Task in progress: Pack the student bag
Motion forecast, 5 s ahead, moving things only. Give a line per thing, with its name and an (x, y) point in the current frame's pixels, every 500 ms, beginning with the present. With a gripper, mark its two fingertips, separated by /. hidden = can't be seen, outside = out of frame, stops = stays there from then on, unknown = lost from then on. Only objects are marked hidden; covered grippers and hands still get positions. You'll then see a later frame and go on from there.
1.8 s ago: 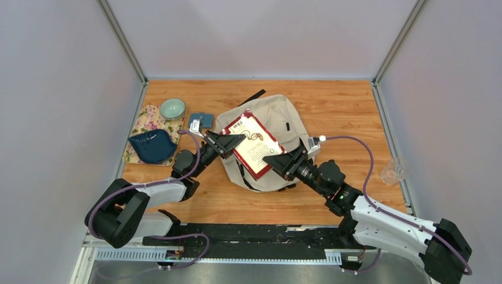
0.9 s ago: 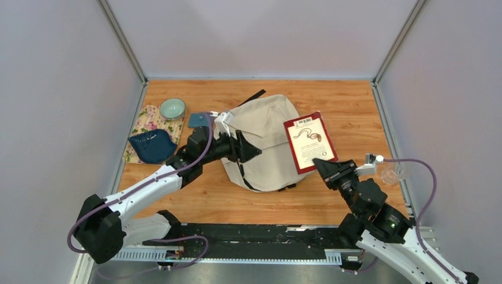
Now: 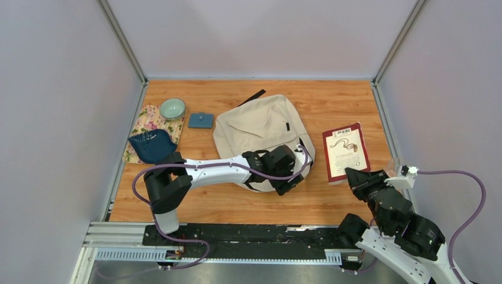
red and cream book: (346, 153) (344, 156) (346, 160) (338, 168) (316, 172) (293, 164) (278, 158) hidden hidden hidden hidden
robot's left gripper: (281, 176)/(290, 190) (281, 181)/(283, 184) (283, 180)/(283, 180) (277, 155)/(277, 155) (275, 146)/(275, 146) (277, 150)/(277, 150) (275, 151)/(275, 151) (273, 154)/(273, 154) (273, 153)/(273, 153) (272, 156)/(272, 156) (270, 157)/(270, 157)
robot's right gripper: (348, 169)/(349, 170) (346, 171)/(347, 173) (348, 175)/(349, 176) (346, 182)/(347, 183) (319, 186)/(320, 188) (293, 175)/(294, 176) (279, 163)/(280, 164) (265, 148)/(270, 156) (276, 160)/(281, 165) (275, 163)/(275, 163) (265, 149)/(265, 149)

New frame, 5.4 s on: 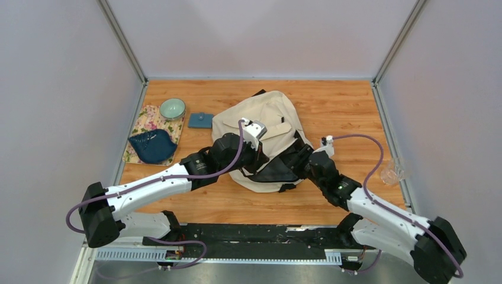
robot's left gripper: (269, 159)/(269, 159) (269, 159)/(269, 159) (270, 160)/(270, 160) (270, 161)/(270, 161) (270, 161)/(270, 161) (273, 165)/(273, 165) (262, 185)/(269, 190) (244, 178)/(256, 187) (231, 177)/(247, 186) (228, 174)/(244, 182) (223, 175)/(240, 181)
robot's right gripper: (281, 156)/(287, 162) (301, 176)/(309, 183) (303, 174)/(310, 178) (304, 171)/(309, 174) (306, 170)/(306, 170) (307, 171)/(307, 171) (307, 176)/(308, 177) (307, 178)/(315, 185) (292, 177)/(300, 186) (292, 178)/(296, 181) (298, 177)/(298, 177)

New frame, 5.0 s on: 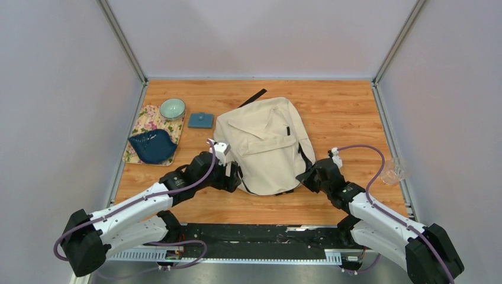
robot's left gripper: (223, 175)/(240, 180) (219, 166)/(235, 165) (224, 173)/(235, 169) (232, 176)/(232, 176) (232, 180)/(232, 180) (231, 184)/(231, 184) (227, 189)/(232, 188) (224, 189)/(232, 187) (230, 182)/(232, 181) stops
robot's right gripper: (298, 177)/(298, 177) (301, 175)/(301, 175) (300, 174)/(300, 174) (297, 174)/(307, 181) (297, 173)/(307, 180) (284, 175)/(295, 180) (251, 186)/(261, 186) (239, 184)/(248, 183) (240, 182)/(247, 181) stops

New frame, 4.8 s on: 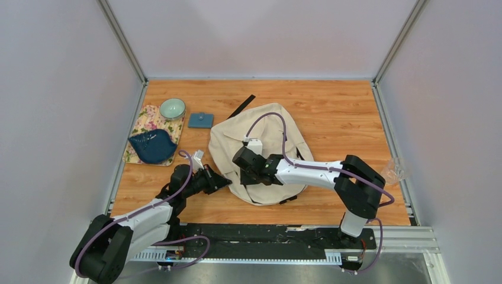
robot's right gripper: (242, 178)/(246, 178) (244, 179)/(244, 179) (249, 186)/(249, 186) (249, 198)/(249, 198) (257, 202)/(257, 202) (261, 203)/(261, 203) (256, 205)/(263, 204) (257, 201)/(268, 199) (249, 201)/(255, 199) (251, 205)/(256, 203) (253, 202)/(258, 200)

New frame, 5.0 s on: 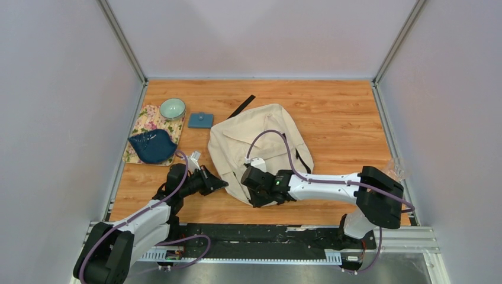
robot's left gripper: (227, 183)/(227, 183) (227, 183)/(227, 183) (227, 183)/(227, 183) (227, 183)/(227, 183) (228, 185)/(228, 185) (225, 185)/(225, 185) (217, 187)/(225, 183) (225, 197)/(232, 191) (233, 196)/(239, 192) (233, 193)/(233, 193) (225, 189)/(225, 189)
robot's right gripper: (253, 202)/(257, 201) (250, 204)/(255, 202) (252, 203)/(255, 202) (251, 205)/(251, 205) (256, 211)/(256, 211) (260, 208)/(260, 208) stops

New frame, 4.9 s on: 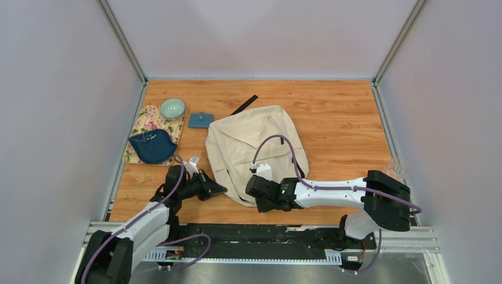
robot's left gripper: (225, 189)/(225, 189) (217, 188)/(221, 185) (219, 192)/(226, 187) (230, 201)/(238, 195) (238, 198)/(239, 198) (230, 191)/(230, 191) (219, 194)/(224, 190) (205, 183)/(218, 179) (225, 199)/(236, 195) (237, 207)/(248, 202) (242, 201)/(247, 197)
robot's right gripper: (260, 205)/(260, 205) (267, 203)/(267, 203) (268, 202)/(268, 202) (267, 203)/(267, 203) (267, 203)/(267, 203) (272, 198)/(272, 198) (281, 197)/(281, 197) stops

